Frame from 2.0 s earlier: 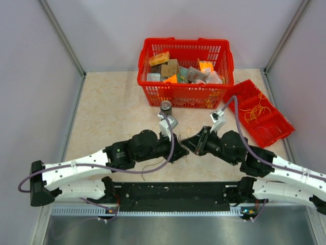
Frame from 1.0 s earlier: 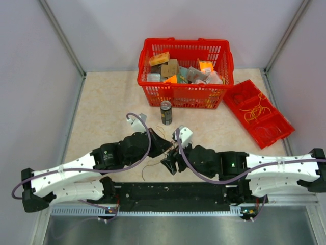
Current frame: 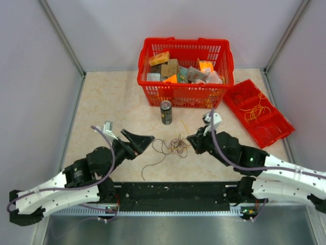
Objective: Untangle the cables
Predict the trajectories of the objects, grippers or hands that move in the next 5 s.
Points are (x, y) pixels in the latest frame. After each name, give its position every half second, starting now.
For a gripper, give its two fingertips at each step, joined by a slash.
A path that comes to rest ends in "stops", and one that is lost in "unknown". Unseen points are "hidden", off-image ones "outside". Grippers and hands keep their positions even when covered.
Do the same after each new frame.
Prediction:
yellow cable: (182, 140) (222, 118) (242, 106) (251, 112) (251, 115) (247, 115) (247, 115) (250, 114) (254, 113) stops
robot's left gripper: (145, 143)/(154, 137) (128, 140)/(137, 137) (129, 142)/(140, 143) (127, 143)/(139, 145) (128, 143)/(140, 146) (137, 146)/(148, 148) (141, 150)/(151, 151) (145, 149)/(157, 151) (154, 149)/(169, 153) (148, 158)/(162, 158) (156, 153)/(168, 153)
robot's right gripper: (188, 137)/(188, 137) (230, 116)/(230, 116) (254, 99)/(254, 99) (265, 105)/(266, 105) (259, 115)/(259, 115) (248, 112)/(248, 112) (249, 115)/(249, 115) (253, 108)/(258, 112) (259, 102)/(271, 112) (208, 138)/(219, 138) (182, 160)/(190, 157)

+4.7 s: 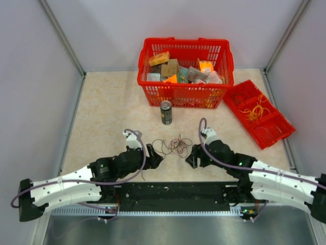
black cable: (180, 145) (180, 145) (180, 145) (175, 147) (170, 148) (165, 146) (161, 143) (155, 140) (123, 122) (114, 114) (152, 136)
robot's left gripper: (149, 158)/(162, 158) (162, 147)/(175, 149) (176, 140)/(176, 140) (173, 144)/(173, 144) (166, 137)/(166, 137) (155, 131)/(155, 131) (159, 135)/(159, 135) (135, 125)/(135, 125) (99, 111)/(99, 111) (86, 89)/(86, 89) (145, 129)/(145, 129)
robot's right gripper: (186, 159)/(197, 155) (184, 160)/(191, 158) (184, 155)/(191, 154) (181, 154)/(188, 153) (183, 154)/(186, 154) (180, 155)/(186, 154) (159, 151)/(170, 145) (177, 150)/(181, 149) (176, 147)/(190, 146) (175, 148)/(189, 146) (169, 144)/(183, 138)

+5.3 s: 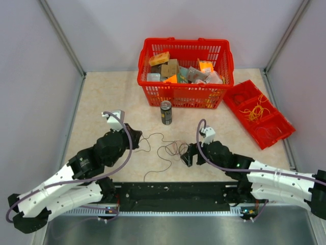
black cable: (155, 141) (128, 130) (137, 142) (132, 144) (130, 145) (128, 145) (131, 144) (140, 142) (149, 142) (157, 156) (154, 159)
robot's left gripper: (140, 132)/(140, 132) (124, 115)/(124, 115) (135, 134)/(135, 134) (126, 142)/(126, 142) (123, 133)/(123, 133) (118, 137)/(132, 129) (120, 142)/(134, 135) (130, 137)/(130, 137) (147, 142)/(147, 142) (156, 154)/(156, 154) (156, 153)/(156, 153)
robot's right gripper: (181, 155)/(195, 150) (178, 160)/(192, 154) (173, 156)/(186, 150) (152, 155)/(163, 148) (159, 155)/(171, 148) (164, 157)/(175, 150) (167, 158)/(178, 151) (167, 159)/(178, 153) (166, 163)/(177, 154) (163, 149)/(171, 135) (152, 168)/(156, 153)

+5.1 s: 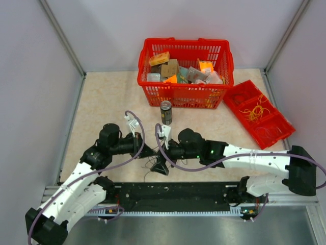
black cable: (153, 159) (154, 159) (153, 160) (153, 160) (156, 156) (167, 154) (200, 137) (232, 129) (247, 121) (244, 104) (242, 99)
robot's left gripper: (155, 153)/(155, 153) (155, 154)/(155, 154) (154, 153)/(154, 153) (154, 151)/(154, 151) (151, 151)/(155, 151) (141, 150)/(152, 150) (141, 151)/(152, 151) (142, 152)/(153, 153) (143, 154)/(153, 155) (147, 153)/(156, 153) (148, 152)/(157, 152)
robot's right gripper: (151, 169)/(156, 154) (153, 155)/(161, 139) (146, 163)/(152, 147) (148, 162)/(152, 154) (158, 156)/(158, 156) (167, 159)/(167, 159) (202, 139)/(203, 139) (235, 130)/(236, 130) (252, 113)/(252, 114) (245, 95)/(245, 96) (244, 98)/(244, 98)

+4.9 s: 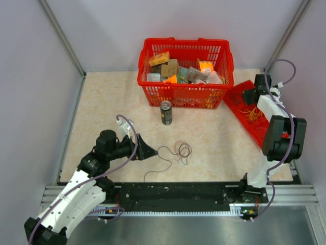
thin pink cable: (181, 148) (181, 148) (181, 148) (181, 148) (181, 148) (180, 146) (180, 145) (177, 143) (146, 131) (148, 140) (157, 149)
robot's left gripper: (148, 152)/(157, 152) (148, 152)/(157, 152) (149, 153)/(157, 153) (149, 158)/(157, 157) (155, 164)/(163, 163) (169, 153)/(177, 152) (177, 149)/(177, 149) (175, 143)/(175, 143) (139, 131)/(139, 131) (144, 141)/(144, 141) (155, 149)/(155, 149)
robot's right gripper: (243, 97)/(243, 97) (245, 97)/(245, 98) (245, 88)/(250, 98) (243, 97)/(250, 106) (207, 141)/(214, 143) (186, 157)/(191, 157) (185, 156)/(190, 156) (183, 153)/(186, 154) (182, 152)/(186, 153) (177, 155)/(187, 155) (173, 154)/(181, 149)

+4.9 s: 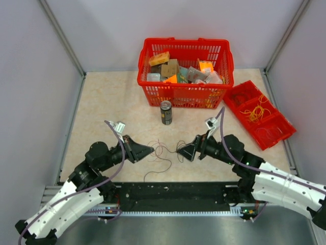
thin pink cable: (157, 149) (160, 151) (162, 153) (169, 153) (192, 146) (226, 135) (251, 133) (262, 131) hidden hidden (269, 134)
robot's left gripper: (154, 148)/(154, 148) (158, 153)/(158, 153) (159, 155)/(159, 155) (155, 156)/(159, 156) (149, 154)/(157, 155) (149, 155)/(157, 156) (149, 155)/(158, 156) (148, 156)/(156, 157) (150, 157)/(159, 158) (151, 157)/(159, 157) (158, 166)/(167, 166)
robot's right gripper: (176, 151)/(186, 146) (161, 168)/(166, 162) (163, 155)/(165, 154) (169, 154)/(169, 154) (192, 145)/(192, 145) (233, 136)/(233, 136) (253, 129)/(253, 129) (272, 127)/(272, 127) (273, 129)/(274, 134) (246, 112)/(257, 124) (183, 160)/(193, 159)

